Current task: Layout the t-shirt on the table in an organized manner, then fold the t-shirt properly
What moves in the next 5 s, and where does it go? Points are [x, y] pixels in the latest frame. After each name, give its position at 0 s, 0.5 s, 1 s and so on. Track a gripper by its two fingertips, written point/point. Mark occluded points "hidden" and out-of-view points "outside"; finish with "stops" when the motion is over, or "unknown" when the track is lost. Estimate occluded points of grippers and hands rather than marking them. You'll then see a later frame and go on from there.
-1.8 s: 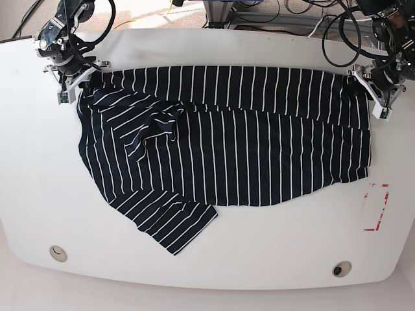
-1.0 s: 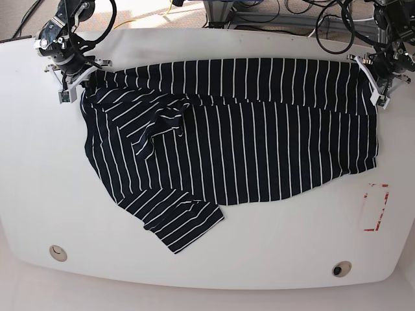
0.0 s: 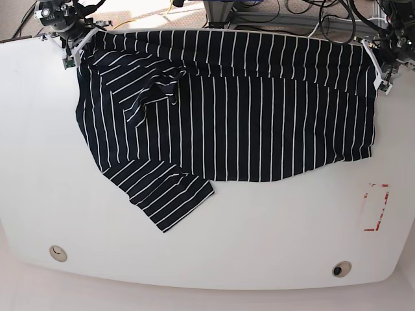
navy striped t-shirt: [216, 114] [212, 110] [209, 107] stops
robot's left gripper: [373, 69]/[370, 68] [376, 67]/[369, 64] [385, 77]/[369, 69] [399, 89]/[382, 78] outside/[401, 99] [389, 158]/[371, 149] [370, 162]/[353, 152] [371, 161]/[354, 151] [370, 157]/[353, 147] stops
robot's right gripper: [87, 44]/[85, 44] [79, 38]/[75, 38] [84, 42]/[60, 44] [69, 45]/[44, 49] [59, 66]/[34, 67] [92, 99]/[65, 103] [121, 103]/[95, 107] [129, 101]/[104, 106] [141, 97]/[117, 102] [130, 103]/[129, 103] [129, 111]/[128, 111]

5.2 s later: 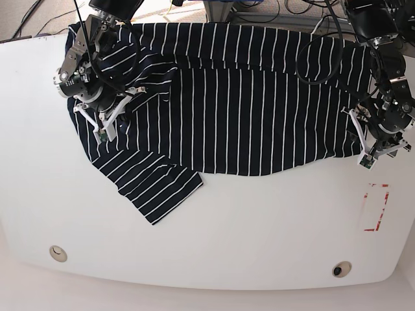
robot's left gripper: [370, 154]/[352, 144] [370, 154]/[352, 144] [369, 151]/[351, 141] [369, 151]/[351, 141] [369, 153]/[351, 143] [366, 160]/[349, 151] [373, 161]/[355, 152] [376, 160]/[358, 152] [409, 164]/[390, 162] [401, 154]/[384, 154] [375, 153]/[360, 153]
robot's right gripper: [129, 117]/[127, 117] [129, 130]/[128, 131] [128, 138]/[127, 138] [138, 133]/[127, 134] [130, 148]/[94, 157] [116, 173]/[84, 177] [108, 173]/[81, 170] [113, 172]/[88, 170] [113, 170]/[109, 169] [115, 168]/[113, 167] [115, 167]/[113, 167]

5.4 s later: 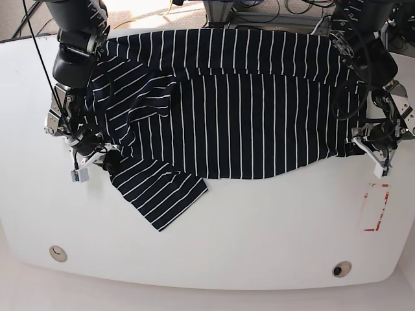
robot's left gripper: [364, 155]/[349, 156] [341, 160]/[336, 160] [351, 160]/[350, 160] [344, 149]/[342, 149] [301, 127]/[300, 126] [318, 134]/[307, 126] [350, 146]/[334, 137] [336, 140]/[321, 132] [338, 138]/[323, 130] [337, 126]/[323, 118] [338, 124]/[323, 116]

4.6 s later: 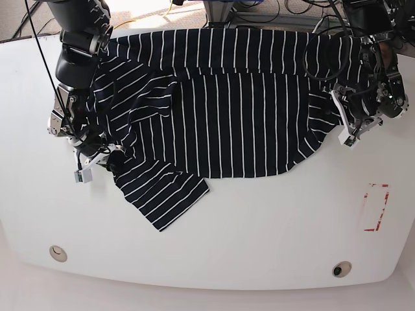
navy striped t-shirt: [211, 111] [211, 111] [212, 111] [212, 112] [213, 112] [216, 113] [216, 115] [212, 120] [210, 124] [211, 119] [213, 107]
robot's left gripper: [338, 124]/[323, 116] [338, 124]/[323, 116] [340, 121]/[325, 114] [335, 122]/[333, 120] [343, 139]/[340, 138] [368, 159]/[367, 158] [370, 173]/[369, 172] [364, 183]/[363, 183] [368, 186]/[368, 186] [370, 184]/[370, 184] [375, 157]/[374, 157]
robot's right gripper: [120, 168]/[117, 168] [120, 168]/[117, 167] [120, 168]/[117, 168] [120, 168]/[117, 168] [120, 168]/[117, 168] [117, 169]/[116, 169] [112, 170]/[111, 170] [102, 186]/[101, 186] [93, 186]/[91, 186] [92, 171]/[91, 171] [99, 146]/[97, 146]

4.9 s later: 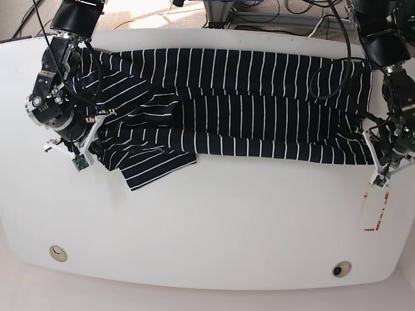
navy striped t-shirt: [213, 110] [211, 98] [210, 89] [211, 86] [213, 86] stops
robot's left gripper: [374, 164]/[374, 164] [371, 127]/[371, 127] [372, 107]/[371, 106] [379, 105]/[369, 98] [394, 118]/[380, 107] [390, 148]/[375, 138] [384, 139]/[369, 128] [390, 153]/[375, 144] [381, 147]/[368, 143] [372, 137]/[358, 132] [358, 129]/[356, 129]
robot's right gripper: [98, 150]/[97, 151] [92, 125]/[91, 125] [98, 104]/[97, 105] [103, 93]/[83, 98] [84, 100]/[48, 107] [89, 121]/[52, 126] [87, 121]/[52, 126] [100, 128]/[64, 135] [104, 127]/[68, 134] stops

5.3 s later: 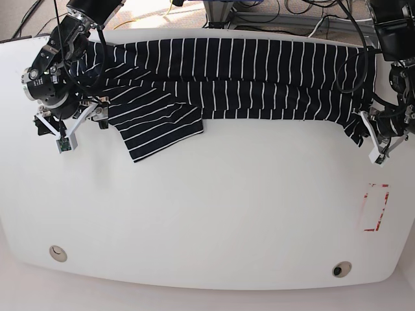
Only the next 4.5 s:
navy striped t-shirt: [215, 86] [220, 85] [223, 84] [224, 83] [224, 83] [224, 83] [224, 83] [220, 95] [214, 109] [208, 124]
robot's left gripper: [358, 136]/[357, 135] [375, 130]/[374, 130] [378, 112]/[377, 112] [380, 108]/[372, 102] [386, 91]/[374, 82] [380, 102]/[369, 94] [364, 94]/[362, 93] [361, 82]/[359, 81] [353, 112]/[351, 110] [348, 127]/[346, 126]
robot's right gripper: [103, 128]/[68, 134] [104, 128]/[68, 134] [104, 128]/[68, 134] [104, 127]/[69, 133] [104, 130]/[69, 136] [113, 142]/[76, 151] [141, 132]/[134, 135] [150, 102]/[146, 104] [141, 121]/[138, 122] [128, 135]/[125, 136]

